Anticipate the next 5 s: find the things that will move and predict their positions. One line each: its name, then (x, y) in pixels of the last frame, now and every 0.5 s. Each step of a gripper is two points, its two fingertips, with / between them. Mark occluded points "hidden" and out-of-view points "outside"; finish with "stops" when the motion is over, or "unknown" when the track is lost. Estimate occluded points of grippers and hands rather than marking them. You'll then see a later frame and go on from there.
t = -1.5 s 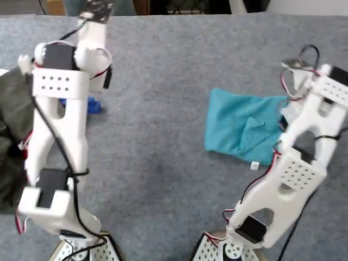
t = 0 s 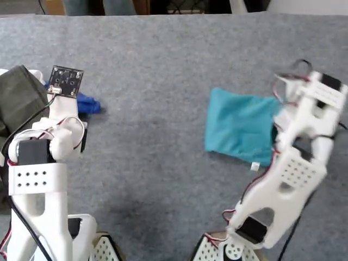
teal folded shirt: (249, 128) (249, 128) (249, 128) (249, 128) (248, 127) (247, 127) (246, 126) (247, 122) (247, 115) (259, 94) (284, 106)
left gripper: (76, 123)/(70, 122) (127, 112)/(120, 110) (178, 100)/(171, 98) (220, 94)/(212, 92) (216, 102)/(212, 100) (204, 93)/(199, 91) (184, 78)/(177, 75) (169, 70)/(162, 68) (160, 66)/(153, 65) (152, 63)/(145, 61) (152, 64)/(146, 63)
right gripper: (275, 134)/(279, 130) (281, 135)/(285, 132) (286, 137)/(290, 134) (293, 136)/(297, 133) (293, 137)/(297, 133) (281, 142)/(289, 136) (268, 136)/(279, 128) (264, 122)/(274, 117) (268, 109)/(272, 107) (283, 84)/(287, 83) (310, 94)/(314, 92)

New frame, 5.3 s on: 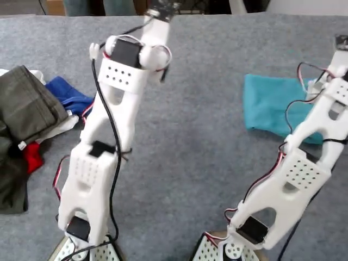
dark olive printed T-shirt: (22, 133) (22, 133) (22, 133) (22, 133) (22, 133) (22, 133) (22, 132) (63, 127) (122, 145) (148, 159) (152, 154)
left gripper: (159, 67)/(153, 65) (123, 126)/(116, 122) (88, 158)/(82, 156) (67, 167)/(60, 166) (41, 167)/(32, 171) (18, 150)/(6, 161) (7, 147)/(2, 153) (67, 141)/(63, 140) (121, 133)/(97, 123) (75, 146)/(42, 134) (28, 161)/(3, 149)
right gripper: (311, 95)/(321, 95) (321, 83)/(332, 84) (277, 99)/(291, 95) (225, 134)/(238, 129) (200, 133)/(210, 128) (195, 133)/(204, 128) (196, 135)/(205, 130) (200, 135)/(210, 130) (217, 132)/(228, 128) (187, 150)/(194, 142) (163, 154)/(168, 146)

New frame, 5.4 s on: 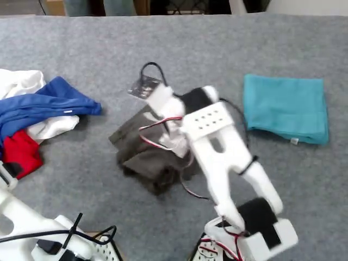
dark olive printed T-shirt: (158, 148) (170, 153) (183, 159) (188, 161) (188, 161) (188, 160) (188, 156) (187, 142) (186, 127) (195, 134) (206, 146)
left gripper: (21, 165)/(1, 151) (20, 164)/(1, 150) (20, 163)/(1, 149) (44, 161)/(20, 151) (81, 156)/(51, 152) (79, 154)/(49, 149) (78, 153)/(50, 148) (82, 158)/(60, 154) (86, 162)/(70, 160) (88, 161)/(72, 159) (89, 159)/(72, 157)
right gripper: (167, 142)/(171, 139) (174, 151)/(178, 147) (181, 160)/(185, 156) (194, 154)/(200, 150) (212, 137)/(223, 130) (192, 145)/(199, 140) (179, 146)/(185, 141) (201, 114)/(207, 110) (223, 82)/(228, 79) (245, 104)/(251, 99) (267, 138)/(273, 132)

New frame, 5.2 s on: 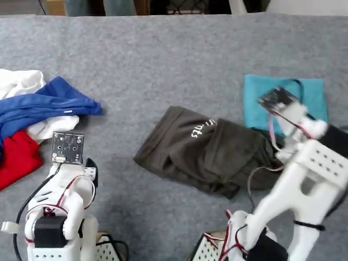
dark olive printed T-shirt: (211, 151) (212, 151) (212, 151) (214, 151) (218, 149) (222, 148) (224, 152) (224, 153) (226, 153) (188, 127) (167, 116)
left gripper: (90, 158)/(72, 157) (92, 159)/(74, 157) (93, 159)/(75, 157) (101, 153)/(83, 151) (114, 143)/(95, 142) (128, 133)/(108, 133) (163, 156)/(139, 147) (162, 161)/(141, 153) (158, 153)/(153, 151) (97, 113)/(93, 109) (63, 90)/(60, 86)
right gripper: (276, 152)/(282, 145) (234, 136)/(244, 131) (219, 127)/(227, 125) (240, 128)/(245, 125) (274, 131)/(278, 127) (307, 134)/(310, 130) (315, 147)/(318, 142) (310, 152)/(313, 148) (309, 152)/(312, 148) (314, 118)/(317, 114) (313, 103)/(317, 99)

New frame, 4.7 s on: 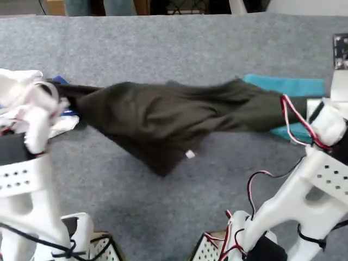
dark olive printed T-shirt: (173, 117) (163, 116) (153, 115) (166, 119) (178, 122) (188, 125) (188, 125) (188, 125) (188, 124) (190, 116) (187, 100)
left gripper: (73, 97)/(70, 92) (57, 86)/(53, 82) (40, 76)/(37, 71) (82, 112)/(75, 103) (124, 149)/(112, 135) (158, 179)/(144, 162) (163, 183)/(149, 167) (160, 181)/(149, 168) (156, 174)/(150, 167) (152, 150)/(148, 146) (76, 103)/(69, 100)
right gripper: (315, 104)/(319, 100) (312, 103)/(316, 99) (309, 101)/(314, 98) (297, 99)/(302, 96) (285, 97)/(290, 95) (275, 95)/(281, 93) (275, 94)/(281, 92) (275, 94)/(281, 92) (275, 94)/(281, 92) (280, 86)/(285, 84) (316, 41)/(322, 39)

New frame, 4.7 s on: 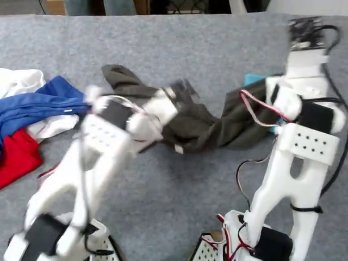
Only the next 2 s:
dark olive printed T-shirt: (191, 111) (184, 92) (205, 145) (205, 144) (208, 135)
left gripper: (150, 137)/(146, 133) (26, 80)/(18, 78) (6, 127)/(3, 124) (2, 146)/(0, 142) (2, 159)/(0, 157)
right gripper: (283, 80)/(288, 78) (338, 15)/(344, 13) outside outside (340, 76)/(346, 74)

